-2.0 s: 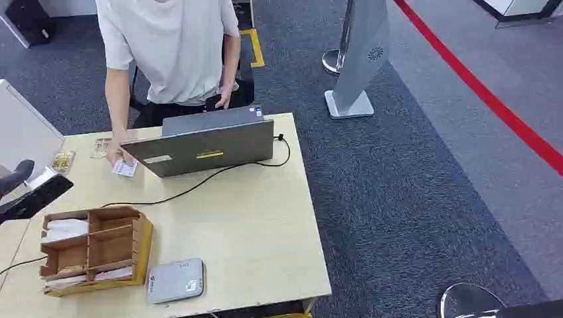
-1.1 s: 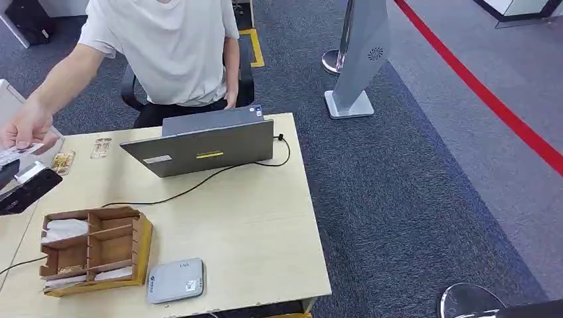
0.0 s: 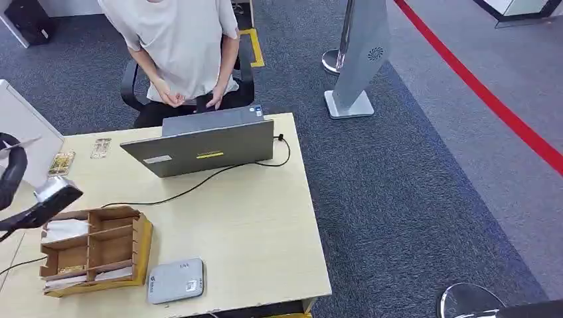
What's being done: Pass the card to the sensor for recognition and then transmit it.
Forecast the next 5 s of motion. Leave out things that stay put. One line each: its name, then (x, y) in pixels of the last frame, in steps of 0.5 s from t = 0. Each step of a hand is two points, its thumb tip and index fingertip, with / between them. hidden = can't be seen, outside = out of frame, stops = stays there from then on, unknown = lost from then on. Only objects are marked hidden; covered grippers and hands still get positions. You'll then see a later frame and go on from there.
white card: (21, 145) (125, 209) (150, 258) (174, 280) (178, 286) (177, 285) (163, 283) (158, 284) (109, 238) (47, 180) (43, 150)
black smartphone: (204, 104) (180, 97) (171, 97) (165, 105) (160, 109) (155, 111) (152, 114) stops
robot hand: (17, 149)/(12, 141) (126, 213)/(121, 202) (159, 256)/(150, 246) (172, 283)/(165, 271) (176, 290)/(169, 279) (174, 291)/(168, 279) (163, 287)/(157, 276) (158, 287)/(153, 277) (114, 241)/(106, 231) (60, 182)/(49, 174) (33, 152)/(18, 149)
human hand on the left: (180, 97)/(177, 105) (182, 86)/(173, 98) (174, 89)/(165, 99) (162, 97)/(157, 106) (157, 103)/(150, 110) (152, 107)/(144, 113) (150, 110)/(142, 115) (150, 111)/(141, 116) (148, 109)/(140, 116) stops
human hand on the right: (208, 105)/(216, 109) (186, 88)/(191, 99) (224, 105)/(235, 109) (226, 109)/(235, 113) (227, 109)/(236, 113) (228, 109)/(236, 113) (228, 109)/(236, 113) (228, 109)/(236, 113) (190, 101)/(194, 111) (143, 90)/(141, 108) (115, 98)/(110, 116)

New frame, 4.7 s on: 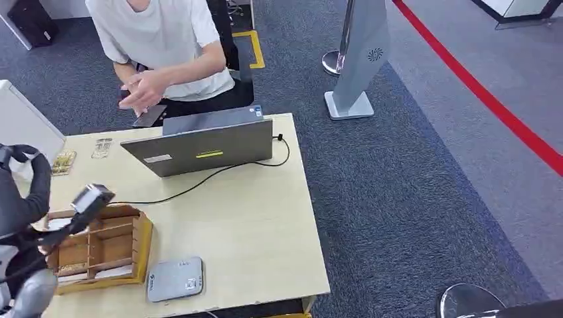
white card: (23, 157) (57, 145) (91, 133) hidden hidden hidden hidden hidden hidden hidden hidden
robot hand: (39, 159)/(26, 151) (29, 148)/(13, 148) (20, 137)/(0, 145) stops
human hand on the right: (124, 86)/(120, 106) (109, 107)/(103, 122) (94, 127)/(86, 138) (142, 120)/(139, 129) (190, 113)/(192, 121) (238, 106)/(245, 112) stops

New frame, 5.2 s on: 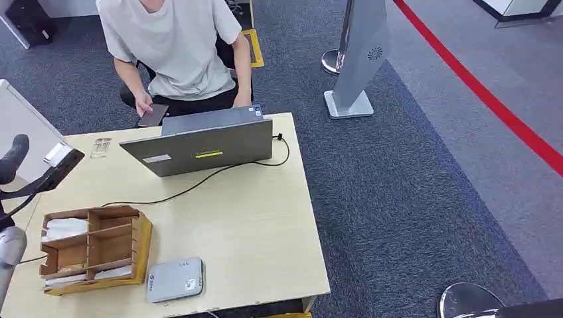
robot hand: (22, 139)/(0, 146) (37, 162)/(0, 155) (69, 223)/(15, 197) (89, 260)/(24, 222) (86, 261)/(59, 240) (80, 267)/(79, 251) (70, 280)/(78, 253) (67, 284)/(77, 254) (65, 309)/(46, 256) (65, 311)/(36, 254) (64, 306)/(33, 251)

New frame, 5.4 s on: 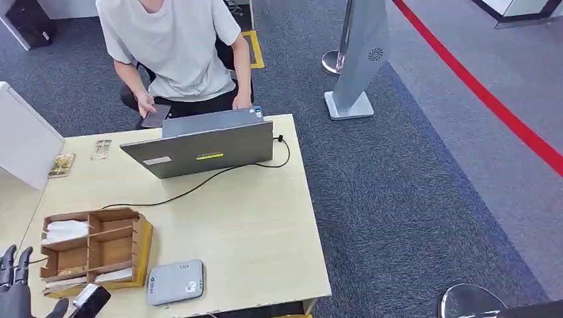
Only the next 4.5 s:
white card: hidden hidden hidden hidden hidden hidden (113, 105) (93, 130) (42, 112) (8, 93)
gold card: (71, 271) (71, 271) (71, 271) (71, 271) (69, 274) (66, 280) (58, 271) (69, 241) hidden hidden
robot hand: (64, 301)/(31, 249) (74, 296)/(40, 245) (78, 296)/(44, 246) (72, 302)/(36, 253) (66, 300)/(39, 264) (59, 293)/(51, 278) (52, 279)/(47, 268) (54, 250)/(57, 236) outside outside
human hand on the right: (233, 108)/(240, 114) (233, 108)/(240, 114) (233, 108)/(240, 114) (233, 108)/(240, 114) (223, 102)/(227, 110) (207, 93)/(206, 102) (124, 106)/(119, 124) (85, 130)/(72, 149) (34, 109)/(28, 125) (0, 90)/(0, 103)

